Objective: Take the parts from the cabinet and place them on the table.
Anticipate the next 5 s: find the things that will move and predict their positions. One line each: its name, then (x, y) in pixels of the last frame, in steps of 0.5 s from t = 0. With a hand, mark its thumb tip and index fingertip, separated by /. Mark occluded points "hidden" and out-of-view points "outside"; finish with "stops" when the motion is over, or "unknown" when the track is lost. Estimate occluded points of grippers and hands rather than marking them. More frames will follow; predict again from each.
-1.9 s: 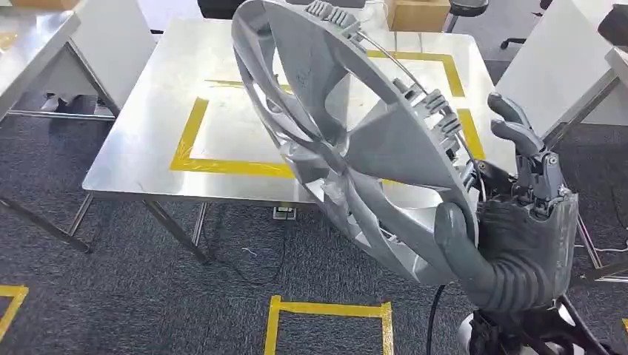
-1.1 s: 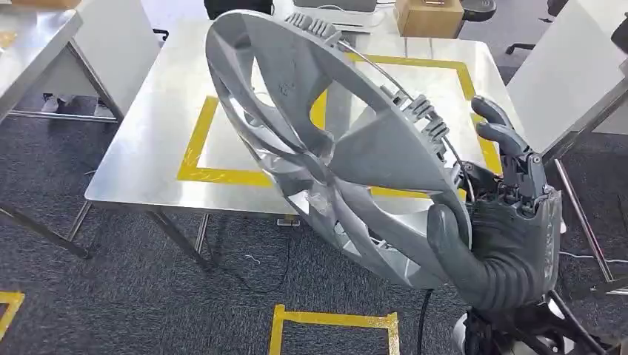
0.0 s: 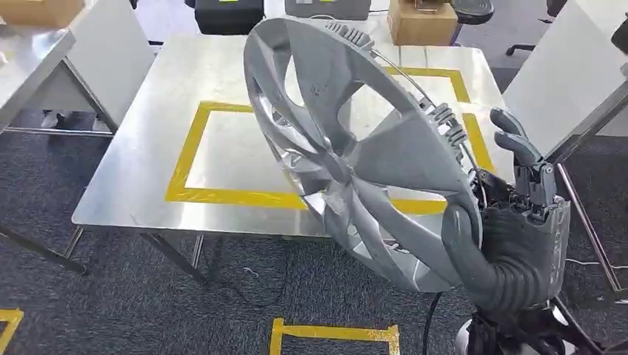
silver hubcap: (361, 156) (371, 148) (371, 153) (385, 139) (387, 146) (370, 129) (362, 118) (428, 111) (466, 118) (456, 120) (420, 126)
right robot hand: (455, 208)/(496, 138) (454, 209)/(499, 138) (468, 208)/(514, 138) (468, 207)/(517, 138) (469, 208)/(518, 138) (404, 151)/(427, 87) (349, 97)/(347, 42) (401, 112)/(405, 70) (450, 123)/(456, 92) (438, 131)/(445, 99) (387, 136)/(386, 102)

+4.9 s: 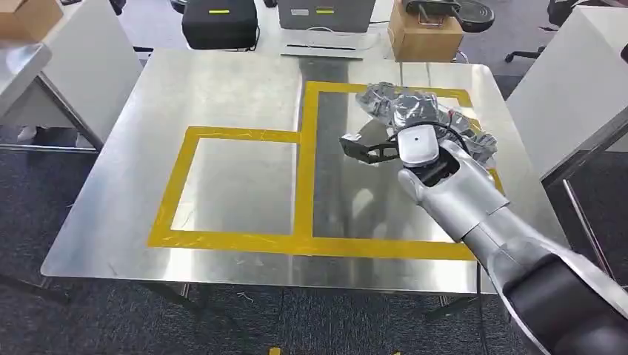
silver hubcap: (426, 125) (396, 130) (378, 145) (372, 158) (382, 165) (403, 175) (380, 167) (377, 167) (373, 163) (370, 159) (371, 150)
right robot hand: (394, 135)/(394, 101) (355, 141)/(350, 106) (335, 143)/(327, 107) (345, 125)/(339, 85) (359, 94)/(352, 53) outside outside outside outside outside outside

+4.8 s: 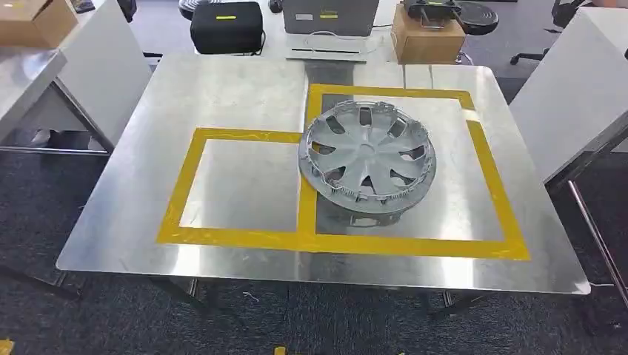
silver hubcap: (368, 157) (377, 138) (382, 123) (391, 98) (394, 81) (394, 63) (385, 48) (352, 40) (286, 40) (218, 41) (150, 56)

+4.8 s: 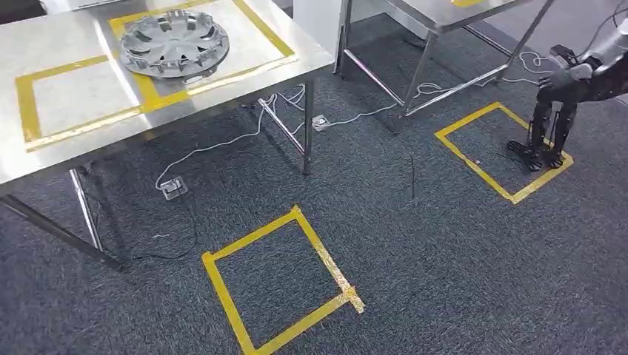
silver hubcap: (175, 44) (113, 75) (51, 106) (2, 130) hidden hidden hidden hidden hidden hidden hidden

